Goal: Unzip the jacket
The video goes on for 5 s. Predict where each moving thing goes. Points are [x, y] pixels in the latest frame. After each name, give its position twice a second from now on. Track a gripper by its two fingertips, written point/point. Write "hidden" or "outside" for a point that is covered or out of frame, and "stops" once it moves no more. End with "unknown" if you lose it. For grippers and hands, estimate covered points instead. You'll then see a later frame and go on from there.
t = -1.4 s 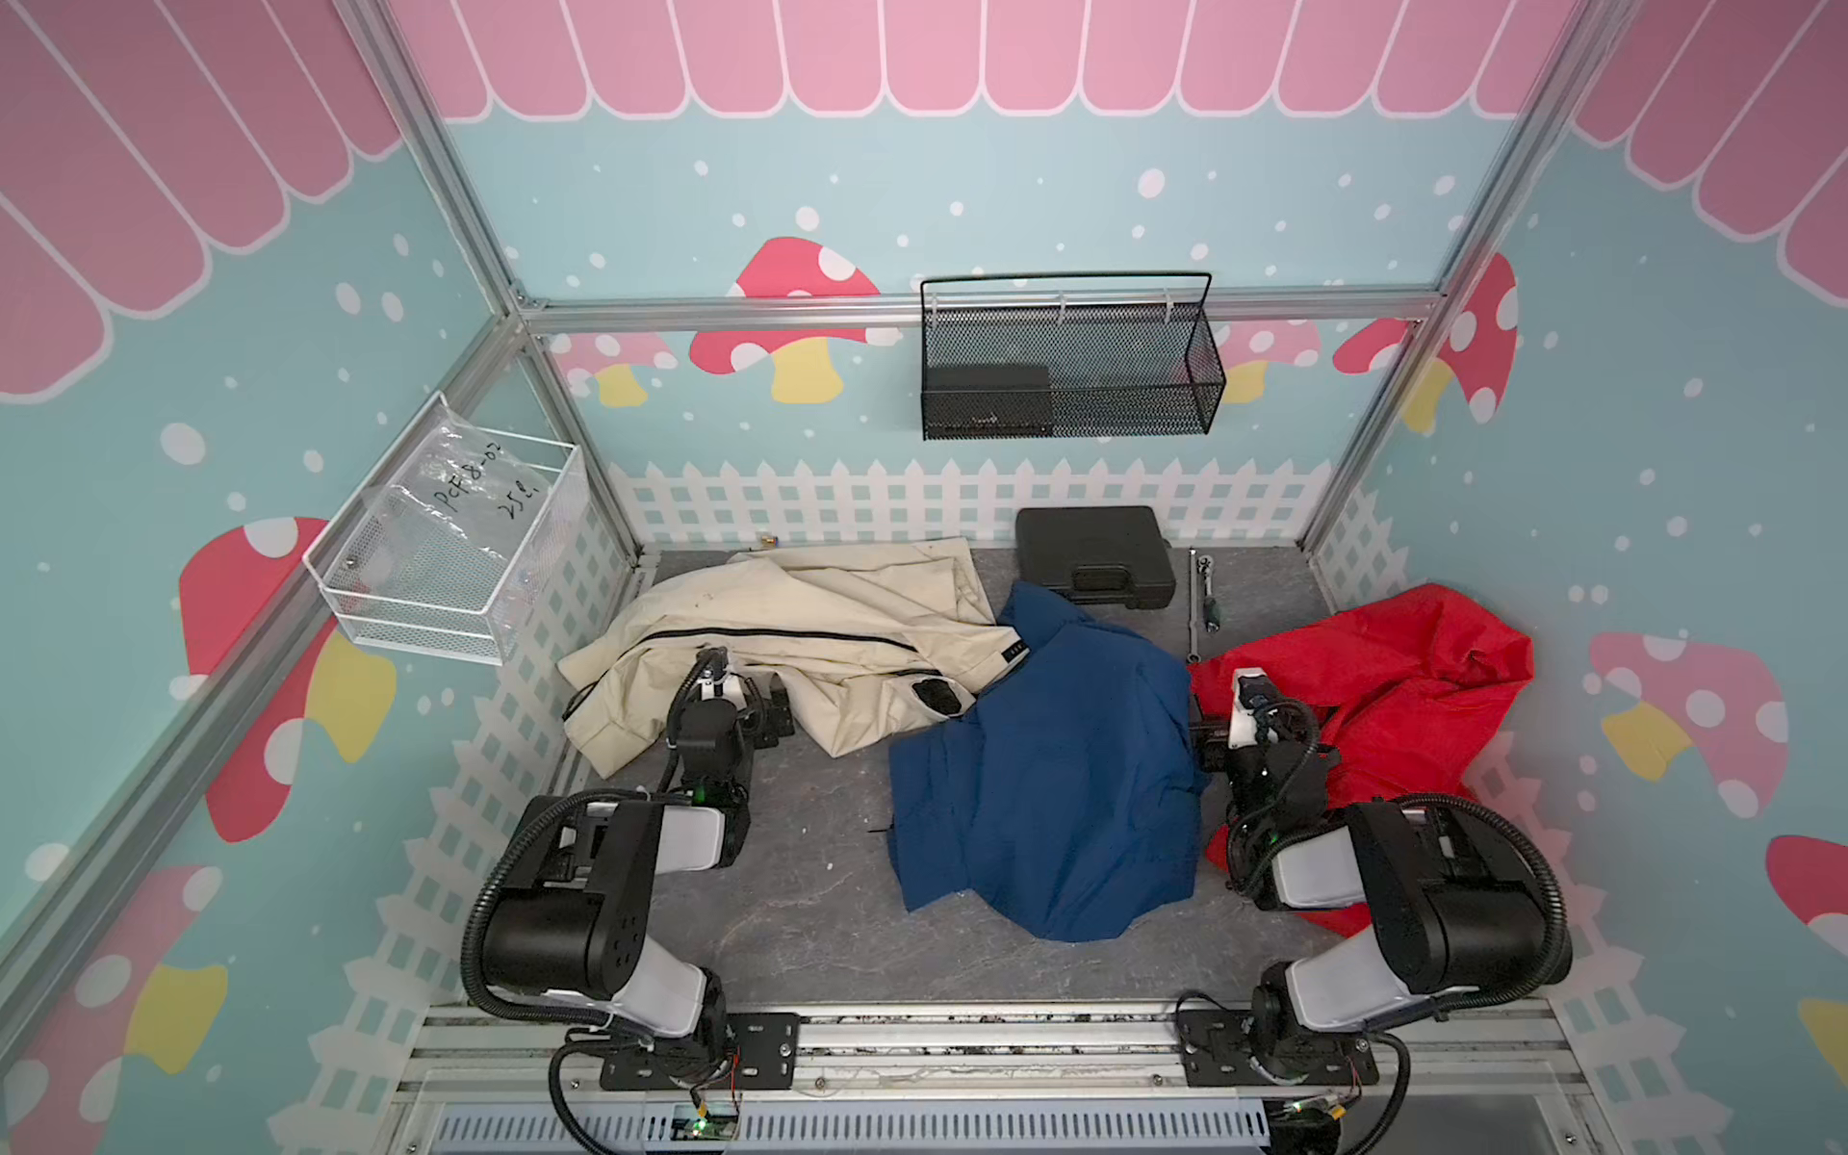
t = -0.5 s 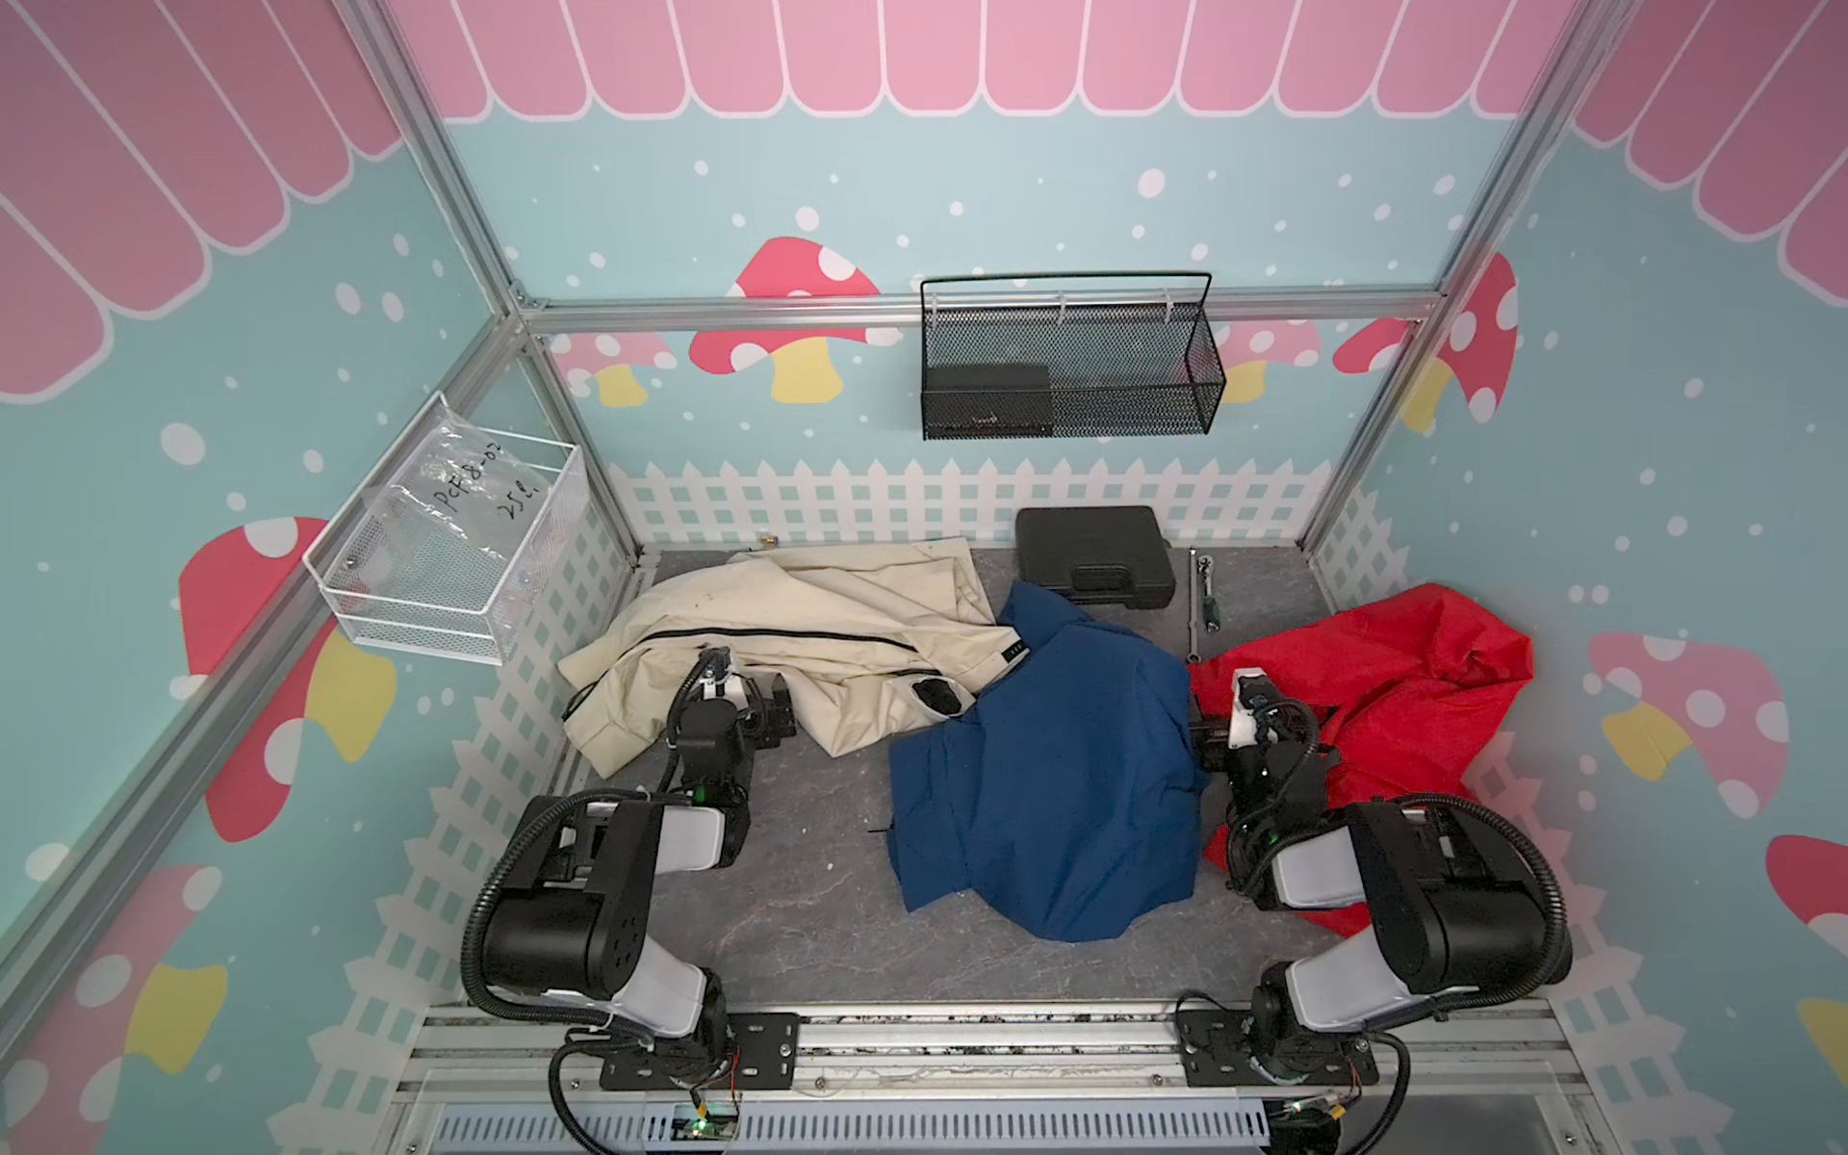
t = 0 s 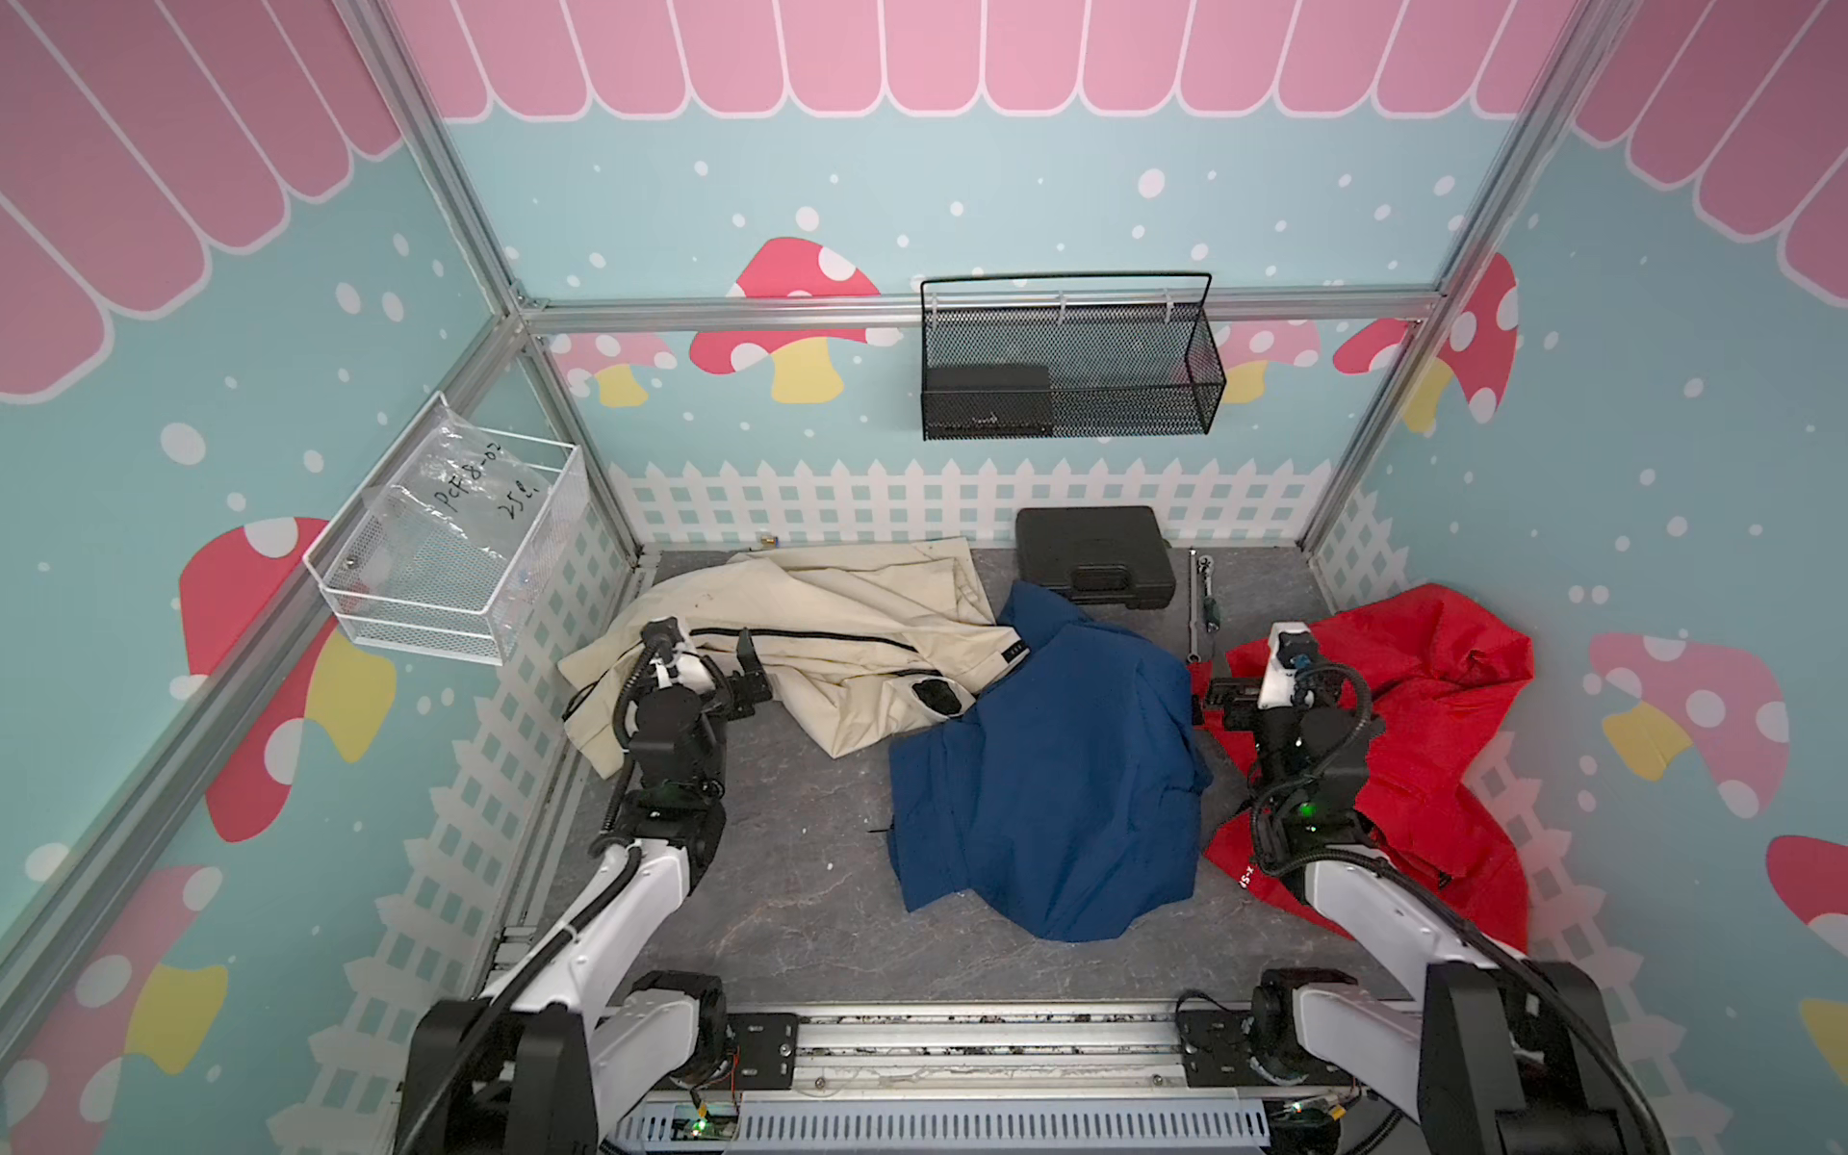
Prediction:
blue jacket: [1054, 765] [1054, 765] [1054, 765] [1054, 765] [1054, 765] [1054, 765] [1056, 698] [1067, 566] [1010, 487] [993, 546] [1017, 694]
robot's left gripper: [668, 648]/[746, 631] [751, 607]/[815, 596] [857, 692]/[907, 690] [878, 817]/[917, 793] [902, 803]/[933, 780] [920, 794]/[940, 775] [948, 687]/[949, 687] [884, 329]/[885, 329] [837, 265]/[838, 265] [759, 171]/[760, 171] [870, 442]/[913, 414]
robot's right gripper: [1216, 642]/[1295, 642] [1174, 613]/[1235, 601] [1165, 666]/[1220, 657] [1154, 708]/[1204, 701] [1146, 719]/[1188, 713] [1121, 709]/[1161, 700] [1169, 625]/[1170, 625] [1297, 388]/[1299, 388] [1237, 379]/[1238, 377] [1219, 369]/[1220, 368] [1107, 556]/[1158, 550]

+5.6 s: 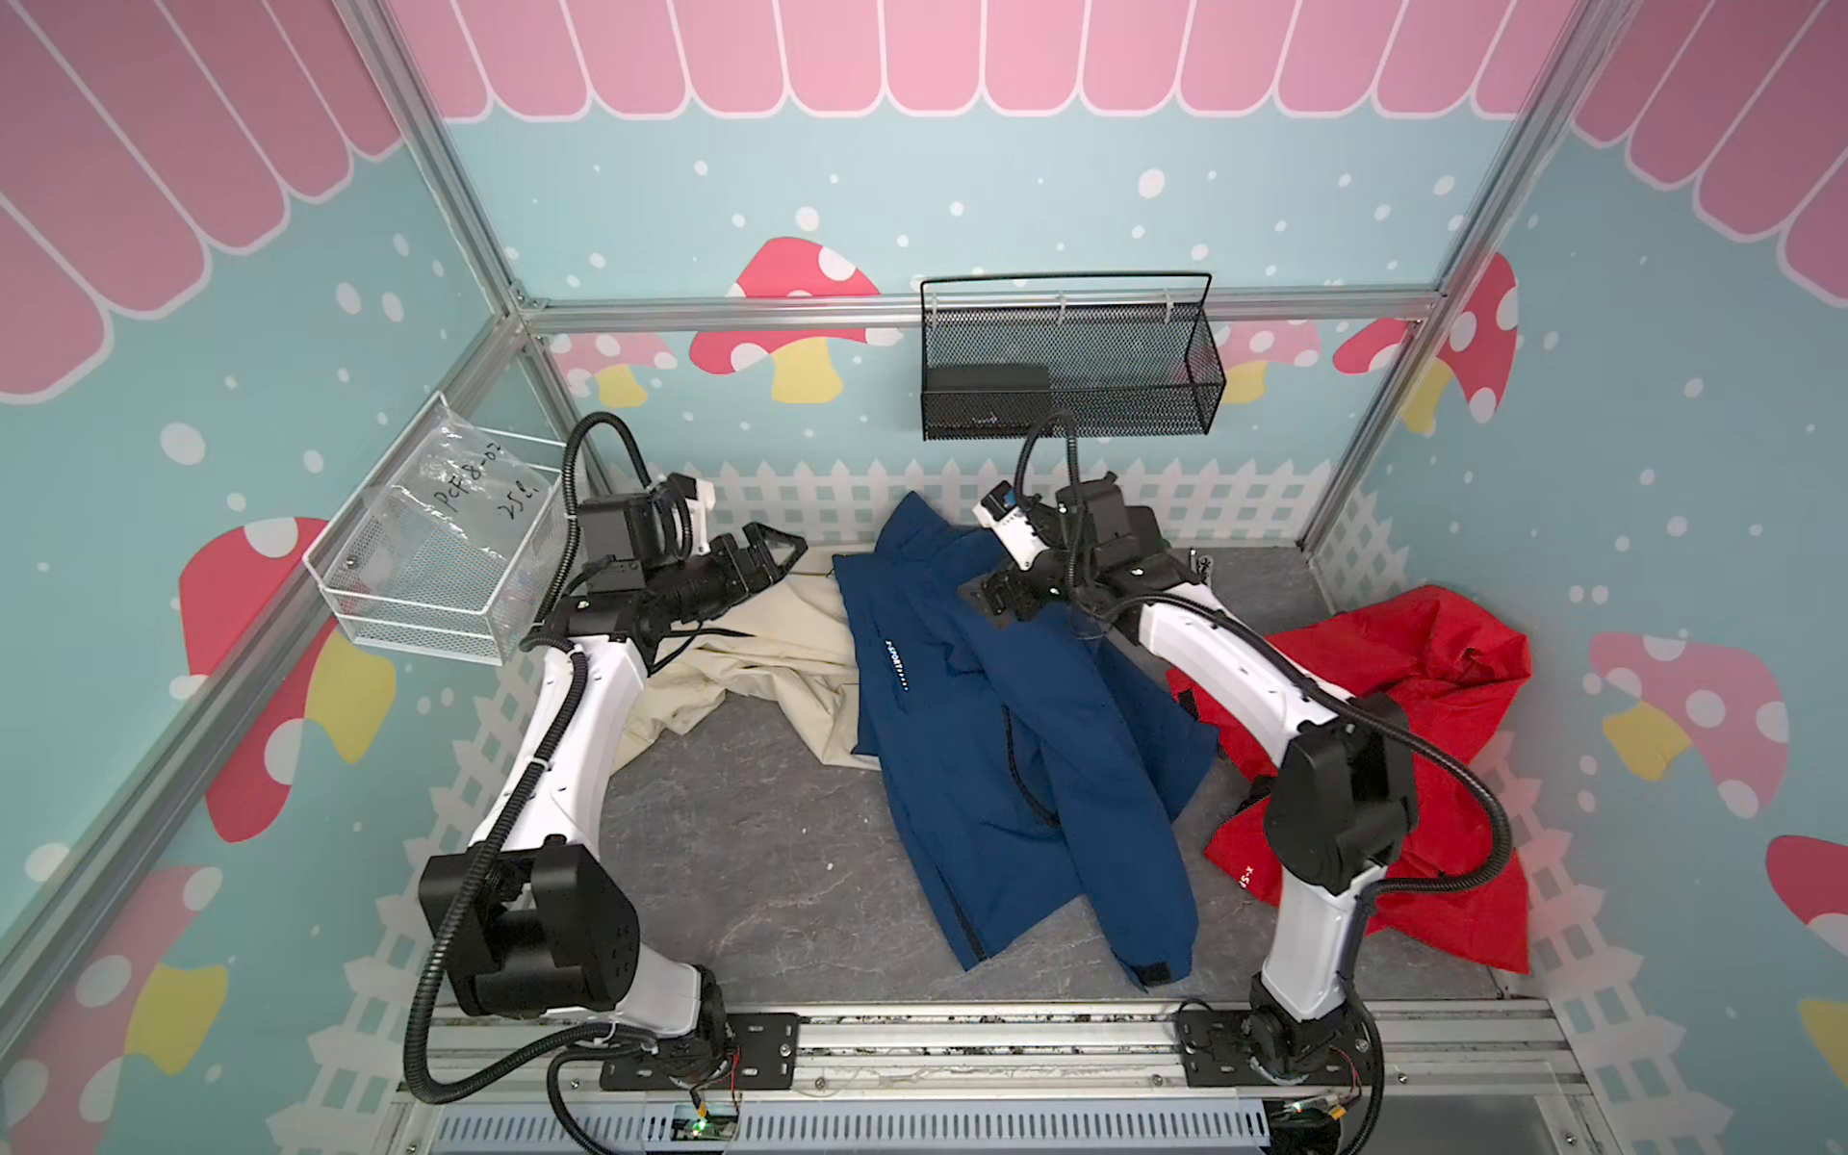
blue jacket: [1022, 736] [1030, 730] [1045, 718] [1051, 716] [1051, 716] [1051, 716] [1038, 641] [1024, 565] [1012, 552] [1002, 633] [995, 702]
robot's left gripper: [759, 573]/[803, 546] [761, 617]/[808, 594] [766, 612]/[814, 592] [849, 624]/[892, 613] [898, 592]/[931, 584] [914, 603]/[927, 600] [890, 542]/[891, 542] [790, 385]/[791, 385] [695, 321]/[696, 321] [630, 311]/[631, 311] [792, 484]/[836, 473]
robot's right gripper: [962, 589]/[1005, 550] [955, 622]/[996, 595] [1061, 516]/[1062, 516] [1116, 540]/[1117, 539] [1116, 552]/[1117, 551] [1116, 551]/[1117, 551] [1169, 515]/[1170, 515] [1251, 424]/[1252, 423] [1337, 385]/[1339, 384] [1388, 385]/[1391, 383] [1165, 533]/[1215, 522]

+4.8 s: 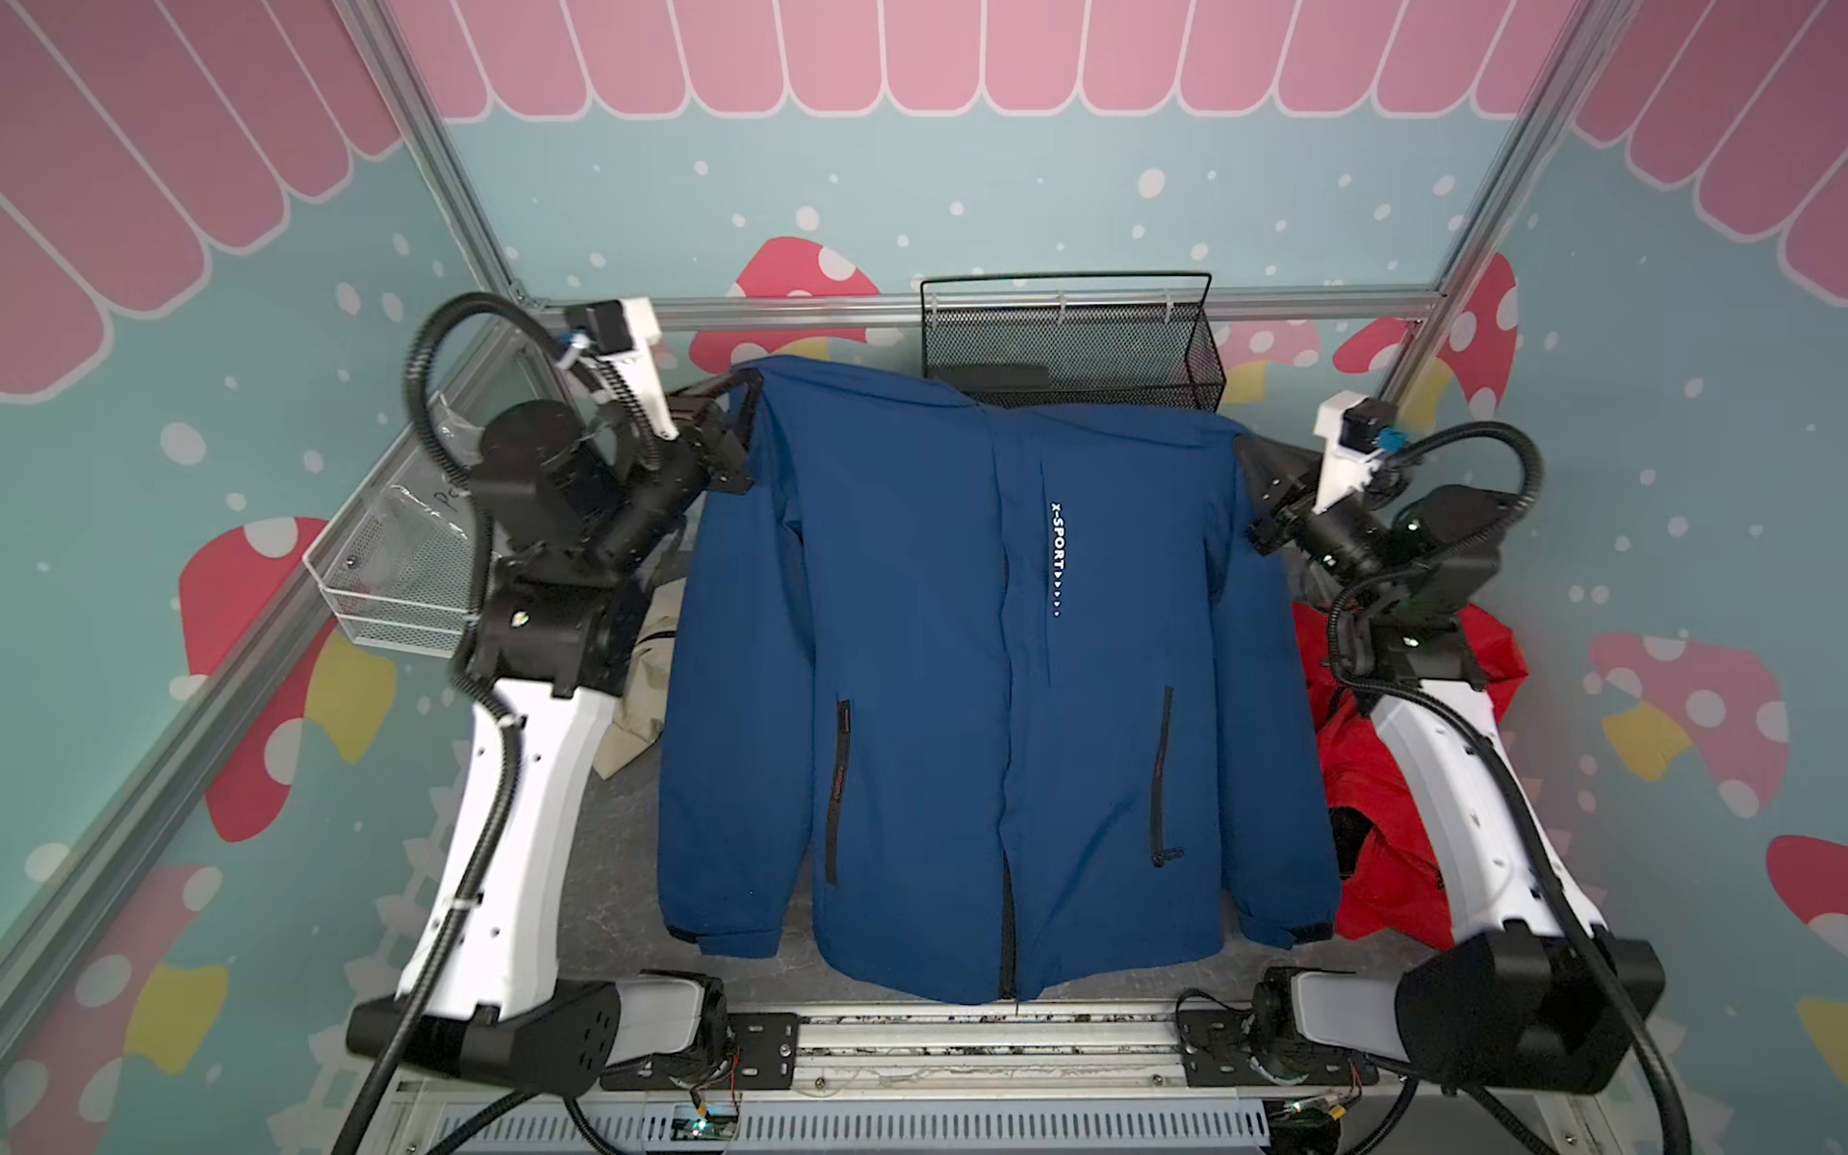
blue jacket: [996, 681] [994, 733] [991, 784] stops
robot's left gripper: [754, 377]/[761, 376] [793, 535]/[840, 519] [832, 558]/[877, 548] [908, 572]/[952, 564] [924, 559]/[964, 549] [934, 570]/[969, 559] [963, 561]/[965, 560] [978, 561]/[979, 561] [981, 538]/[982, 538] stops
robot's right gripper: [1236, 441]/[1240, 439] [1168, 554]/[1222, 550] [1131, 593]/[1164, 589] [1043, 623]/[1070, 621] [1023, 614]/[1050, 615] [1021, 609]/[1049, 610] [1016, 608]/[1045, 610] [1001, 609]/[1025, 609] [988, 591]/[1011, 591] [987, 579]/[1004, 581] [995, 577]/[1003, 578]

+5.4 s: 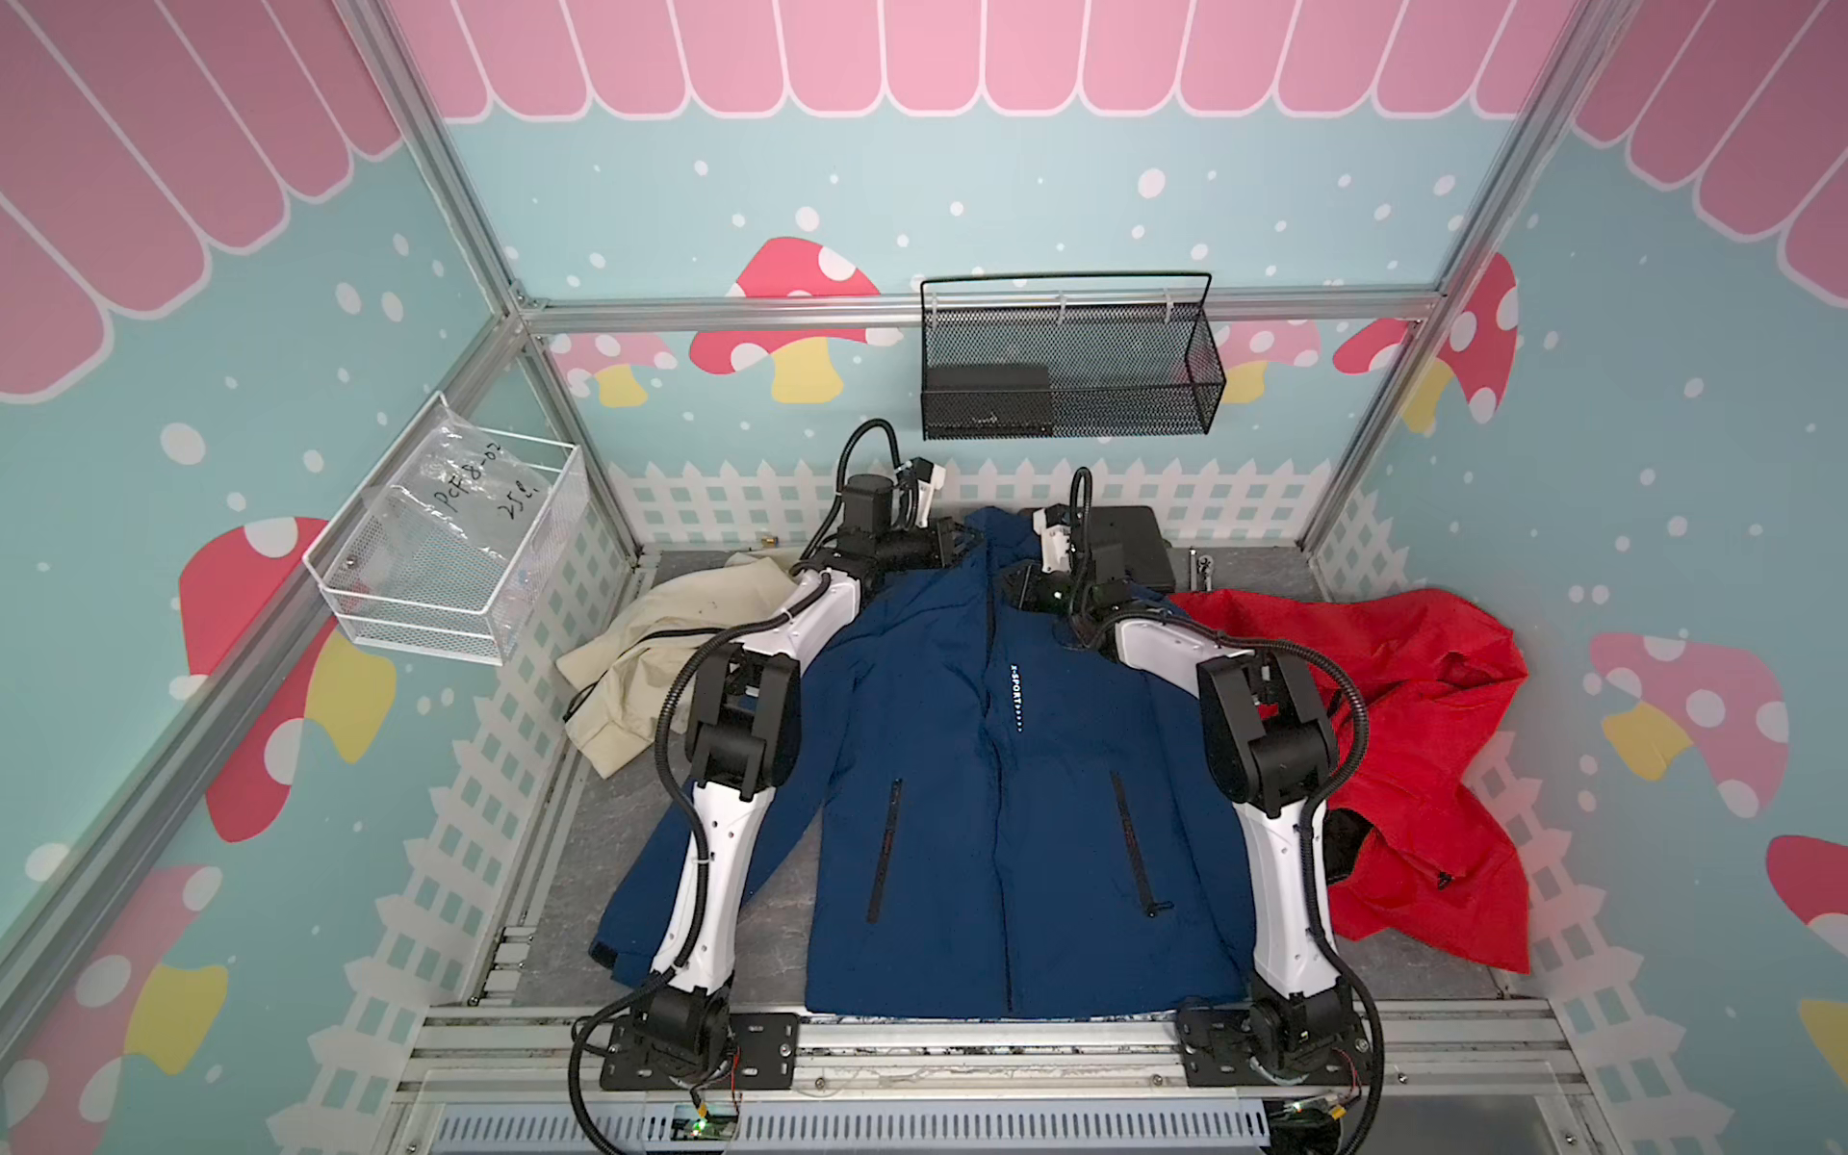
robot's left gripper: [981, 535]/[981, 535] [983, 534]/[984, 534] [942, 532]/[965, 529] [938, 494]/[958, 518] [959, 493]/[971, 534] [987, 522]/[992, 567] [994, 541]/[996, 569] [991, 556]/[991, 557] [987, 540]/[987, 541] stops
robot's right gripper: [995, 573]/[1001, 574] [997, 571]/[998, 571] [1007, 571]/[1008, 571] [1005, 570]/[1005, 570] [1006, 580]/[1006, 579] [1004, 587]/[1005, 586] [1005, 592]/[1006, 591] [1011, 588]/[1012, 587] [1024, 569]/[1025, 568] [1029, 551]/[1030, 551] [1030, 558]/[1039, 547]

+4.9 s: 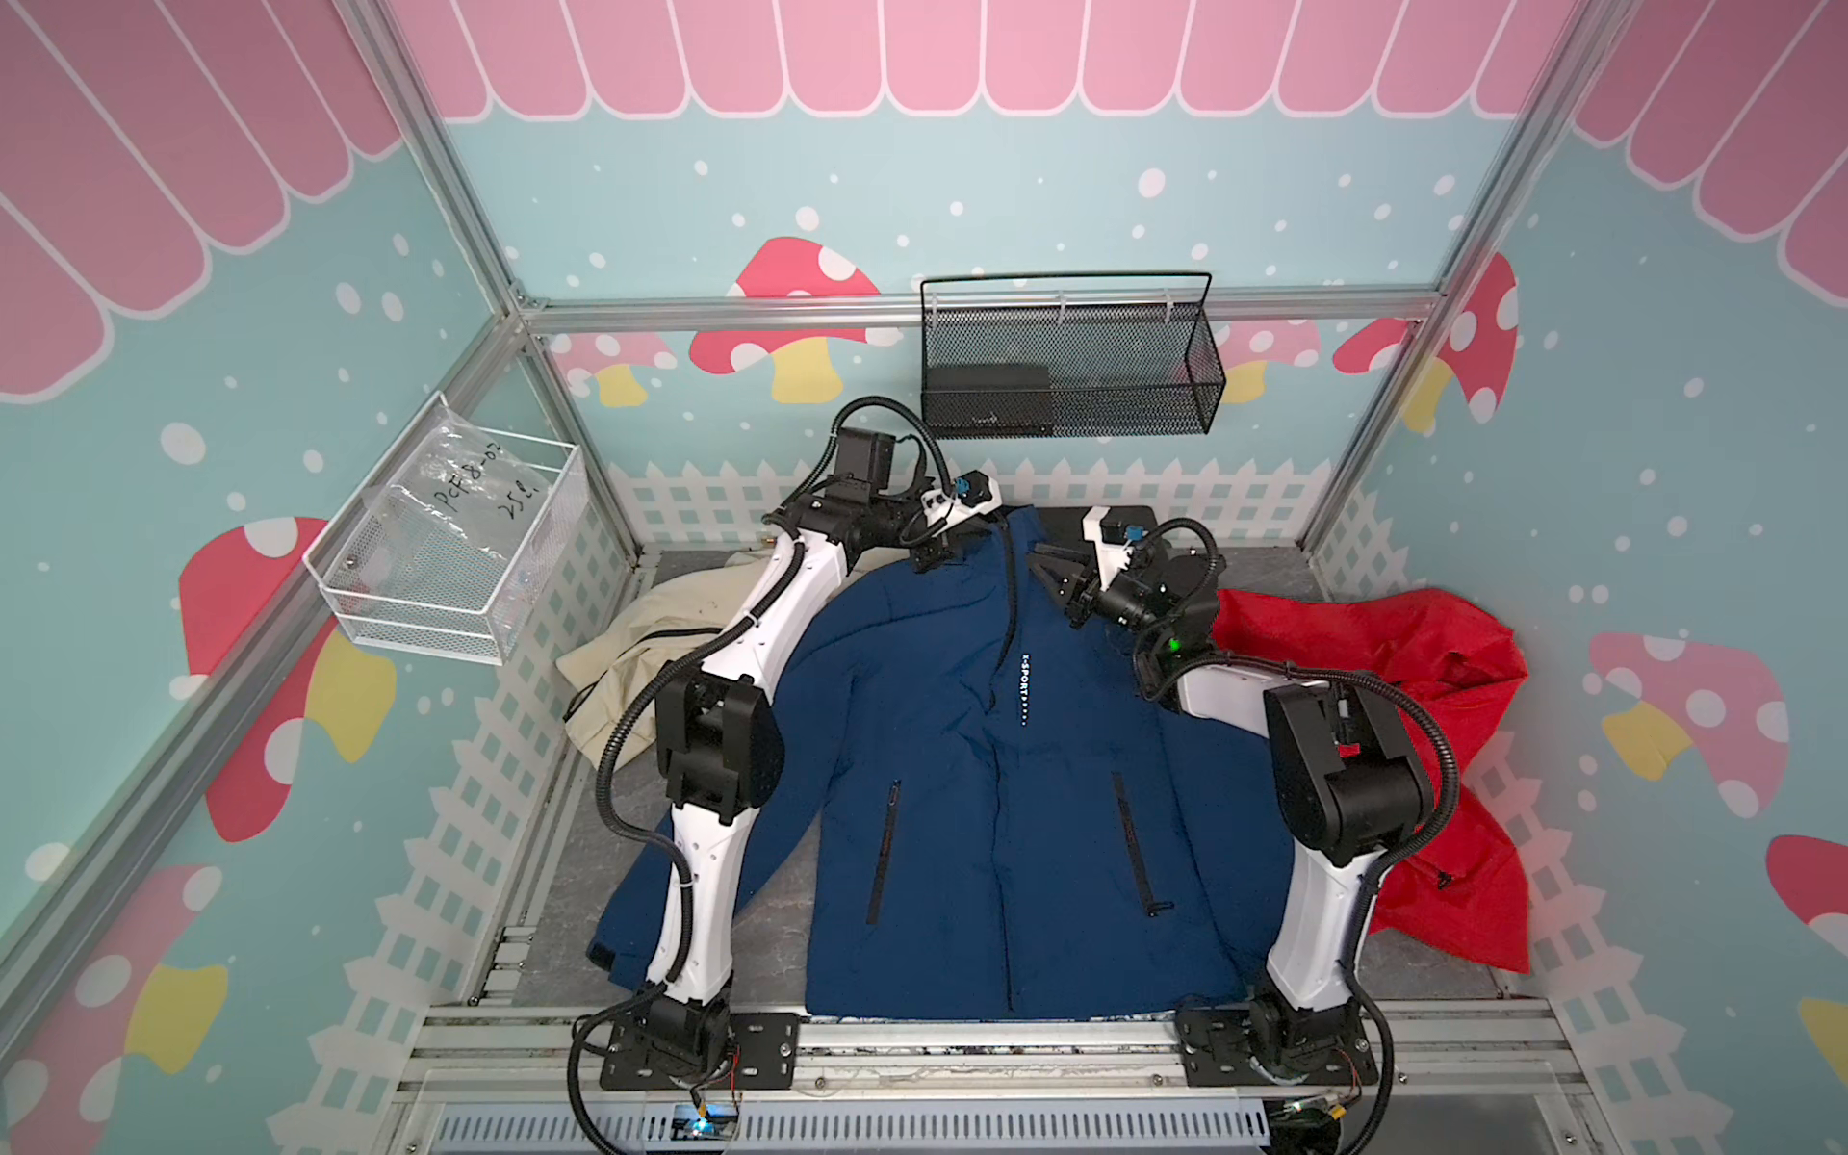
robot's right gripper: [1028, 556]/[1036, 547] [1025, 538]/[1040, 519] [1026, 530]/[1037, 498] [1021, 539]/[1024, 509] [1002, 547]/[1003, 526] [1000, 550]/[1000, 540] [1001, 551]/[1001, 541] [1002, 547]/[1002, 540] [1008, 549]/[1008, 548] [1024, 564]/[1025, 562] [1029, 559]/[1030, 558]

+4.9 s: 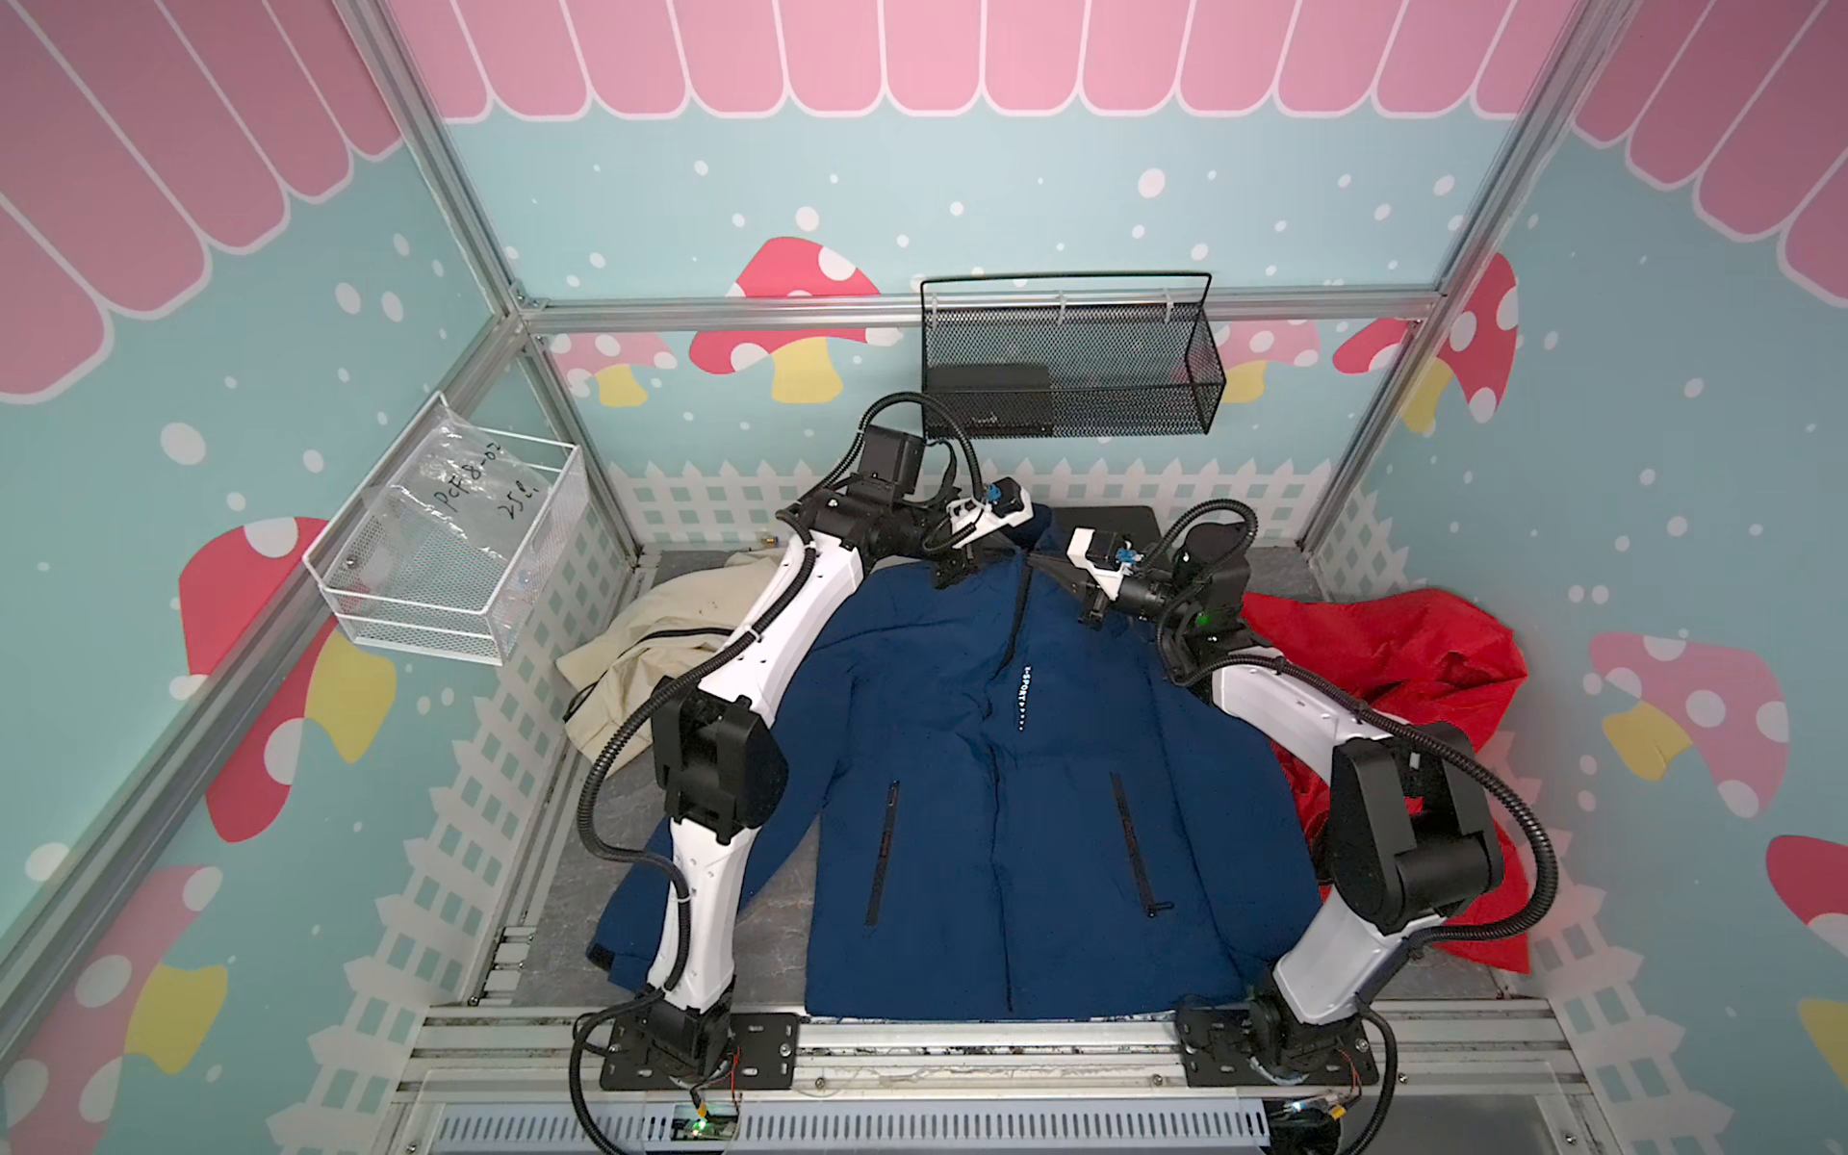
robot's left gripper: [1009, 548]/[1010, 549] [1004, 549]/[1005, 550] [994, 546]/[995, 547] [991, 530]/[992, 531] [985, 517]/[986, 518] [975, 506]/[976, 507] [972, 501]/[973, 502] [967, 503]/[967, 504] [954, 495]/[955, 496] stops
robot's right gripper: [1030, 559]/[1031, 557] [1020, 568]/[1021, 566] [1009, 580]/[1010, 579] [1011, 591]/[1011, 590] [1006, 630]/[1006, 628] [1000, 653]/[1001, 652] [998, 665]/[999, 663] [1001, 667]/[1001, 666] [995, 714]/[996, 712] [995, 722]/[996, 720] [997, 731]/[997, 729]

